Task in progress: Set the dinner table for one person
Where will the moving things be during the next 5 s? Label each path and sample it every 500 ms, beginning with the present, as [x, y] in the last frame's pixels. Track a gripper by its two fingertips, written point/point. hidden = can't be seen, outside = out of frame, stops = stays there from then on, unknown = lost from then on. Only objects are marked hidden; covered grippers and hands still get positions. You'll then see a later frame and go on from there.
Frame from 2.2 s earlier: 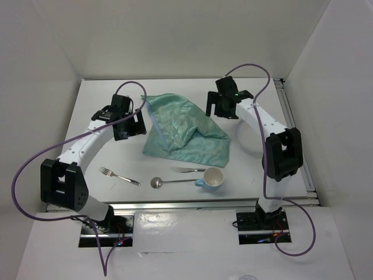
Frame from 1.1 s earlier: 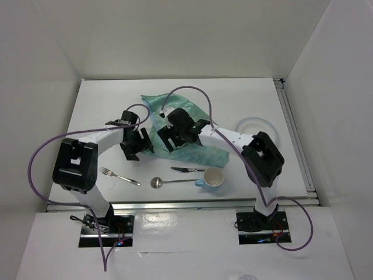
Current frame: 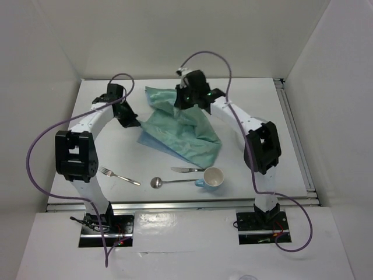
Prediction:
green patterned cloth placemat: [181, 127] [186, 119] [189, 119] [186, 119] [187, 120] [193, 118] [185, 114] [172, 110] [171, 110] [170, 109] [169, 105]
robot's left gripper: [139, 125]/[139, 125] [133, 122]/[146, 115] [151, 152]/[163, 146] [146, 126]/[146, 126] [127, 113]/[137, 108] [152, 156]/[161, 153] [142, 132]/[142, 132] [113, 132]/[127, 124] [111, 146]/[123, 136] [119, 134]/[119, 134] [118, 127]/[118, 127]
robot's right gripper: [176, 105]/[176, 105] [228, 99]/[228, 99] [230, 100]/[230, 100] [229, 106]/[229, 106] [230, 110]/[239, 115] [237, 108]/[242, 110] [234, 112]/[239, 113] [220, 136]/[226, 139] [212, 136]/[221, 144] [204, 137]/[214, 147] [209, 129]/[209, 129]

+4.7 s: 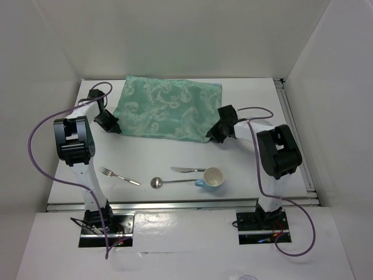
green patterned cloth placemat: [170, 109] [169, 104] [175, 121] [178, 126] stops
white plate: [257, 136] [257, 136] [257, 136] [257, 136] [257, 136] [257, 136] [257, 136] [256, 135] [258, 132] [227, 99] [184, 116]
robot's left gripper: [119, 132]/[119, 132] [117, 122]/[117, 122] [125, 153]/[125, 153] [127, 155]/[127, 155] [122, 158]/[132, 152] [117, 141]/[128, 134] [125, 141]/[137, 135] [126, 141]/[139, 135] [126, 141]/[139, 135] [124, 129]/[137, 124] [114, 134]/[127, 127]
robot's right gripper: [207, 136]/[210, 139] [212, 118]/[212, 118] [223, 145]/[223, 145] [226, 151]/[226, 151] [225, 152]/[232, 156] [247, 133]/[261, 147] [259, 140]/[269, 156] [256, 142]/[262, 154] [263, 140]/[263, 140] [245, 102]/[246, 104] [192, 122]/[193, 123]

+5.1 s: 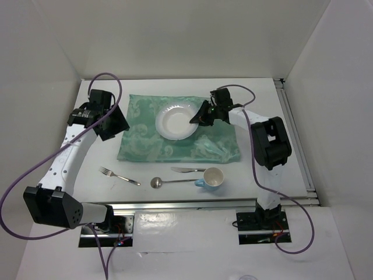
light blue mug: [212, 179] [212, 179] [212, 179] [212, 179] [212, 179] [213, 176] [217, 166] [217, 119] [218, 96] [218, 100] [221, 101]
robot's left gripper: [114, 135]/[127, 129] [114, 137]/[127, 131] [115, 138]/[128, 131] [114, 137]/[128, 129] [119, 137]/[133, 130] [119, 137]/[134, 130] [120, 137]/[135, 130] [120, 137]/[135, 130] [119, 140]/[135, 133] [120, 143]/[135, 136] [119, 146]/[136, 138]
robot's right gripper: [191, 122]/[192, 123] [188, 127]/[189, 128] [185, 113]/[198, 120] [219, 135]/[237, 140] [218, 176]/[232, 183] [219, 180]/[225, 183] [227, 170]/[229, 171] [231, 117]/[233, 117] [225, 97]/[227, 97] [227, 100]/[229, 101] [225, 99]/[231, 100]

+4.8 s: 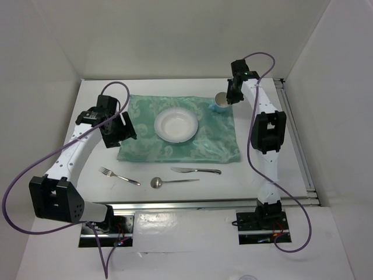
metal fork: [119, 176] [119, 176] [119, 176] [119, 176] [119, 177] [130, 156] [141, 134] [144, 132] [146, 133] stops
robot's left gripper: [119, 144]/[135, 137] [119, 146]/[136, 138] [119, 177]/[134, 165] [117, 181]/[127, 169] [120, 179]/[121, 178] [117, 148]/[117, 148] [141, 132]/[141, 132] [142, 134]/[148, 135] [131, 121]/[147, 122] [107, 123]/[123, 120] [105, 123]/[121, 120]
robot's right gripper: [229, 103]/[230, 103] [219, 93]/[235, 96] [230, 83]/[249, 88] [227, 106]/[246, 110] [230, 115]/[249, 118] [231, 115]/[251, 119] [231, 116]/[251, 120] [234, 118]/[253, 121] [196, 147]/[213, 141] [174, 186]/[182, 175] [171, 187]/[177, 177]

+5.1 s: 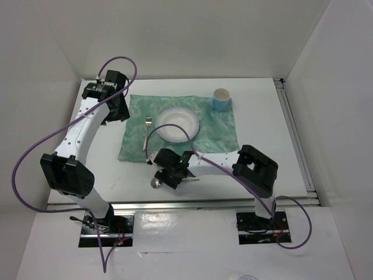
metal spoon: [173, 182] [170, 187] [212, 141] stops
metal table knife: [196, 170] [196, 170] [196, 170] [196, 170] [196, 170] [196, 170] [196, 170] [195, 172] [187, 176] [180, 174] [195, 149]
robot's left gripper: [105, 123]/[121, 120] [105, 122]/[121, 118] [101, 113]/[118, 108] [101, 114]/[118, 110] [102, 117]/[119, 113] [104, 118]/[121, 113] [106, 122]/[123, 118] stops
robot's right gripper: [171, 185]/[175, 178] [168, 186]/[169, 184] [211, 138]/[212, 138] [217, 137]/[219, 137] [212, 134]/[217, 135] [196, 144]/[206, 139] [195, 174]/[203, 166] [197, 174]/[202, 168] [190, 179]/[191, 177] [180, 177]/[181, 174] [196, 154]/[198, 152]

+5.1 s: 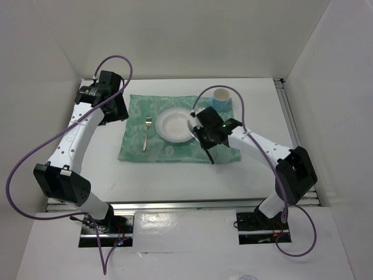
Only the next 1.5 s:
metal table knife: [200, 142] [222, 136] stops
robot's right gripper: [202, 146]/[205, 145] [221, 138]/[224, 138] [221, 138]/[226, 138] [225, 116]/[245, 121]

